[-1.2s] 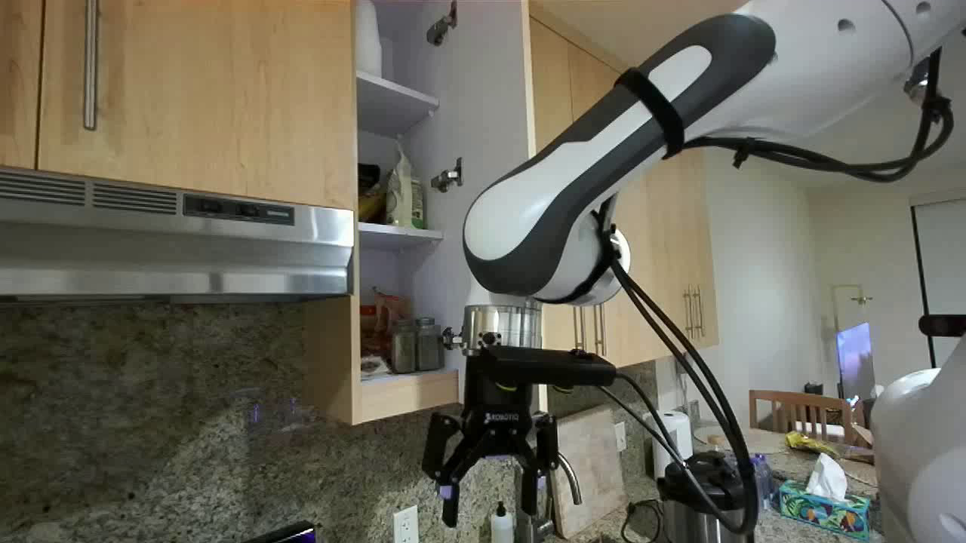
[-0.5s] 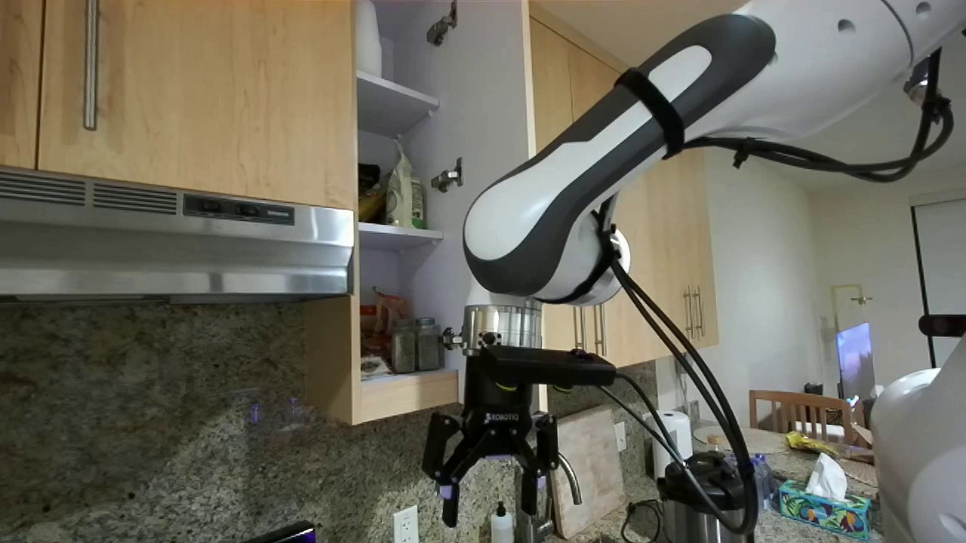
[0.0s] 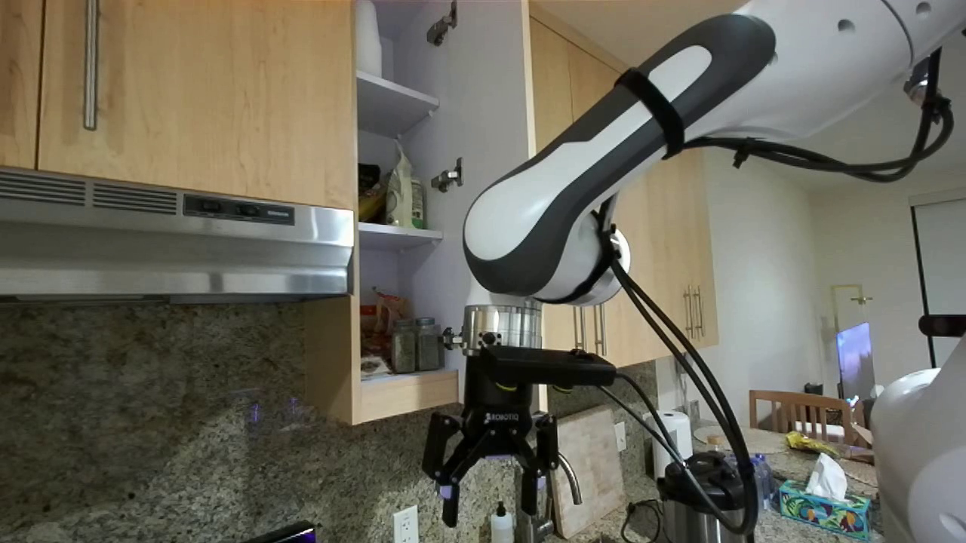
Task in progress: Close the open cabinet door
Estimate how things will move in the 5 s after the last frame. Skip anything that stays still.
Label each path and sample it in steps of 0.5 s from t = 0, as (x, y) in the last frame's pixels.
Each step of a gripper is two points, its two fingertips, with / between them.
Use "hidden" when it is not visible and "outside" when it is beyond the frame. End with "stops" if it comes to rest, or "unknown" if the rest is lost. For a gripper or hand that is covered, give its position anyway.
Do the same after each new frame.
light wooden cabinet door: (497, 207) (497, 207) (497, 207) (497, 207) (497, 207) (497, 207) (497, 207) (497, 207) (493, 208) (482, 209) (469, 210)
gripper: (527, 512)/(454, 522) (534, 502)/(464, 514) (567, 448)/(503, 458) (587, 351)/(528, 344) (603, 335)/(544, 324) (609, 310)/(553, 296) (610, 282)/(558, 265) (605, 271)/(557, 252) (587, 264)/(544, 244) (555, 263)/(515, 238) (527, 260)/(486, 231)

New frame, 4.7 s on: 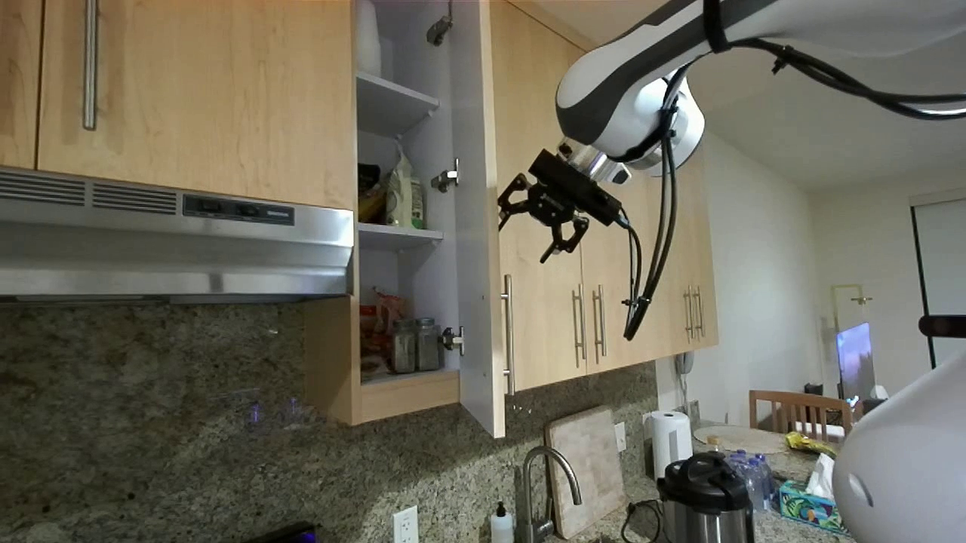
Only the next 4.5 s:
light wooden cabinet door: (475, 210) (464, 210) (453, 211) (432, 211) (422, 210) (417, 208) stops
gripper: (540, 260)/(500, 233) (519, 260)/(479, 231) (500, 254)/(461, 225) (463, 246)/(426, 215) (441, 249)/(403, 220) (427, 253)/(388, 225) (443, 262)/(401, 236) (504, 331)/(452, 315) (586, 370)/(528, 369) (632, 326)/(585, 338)

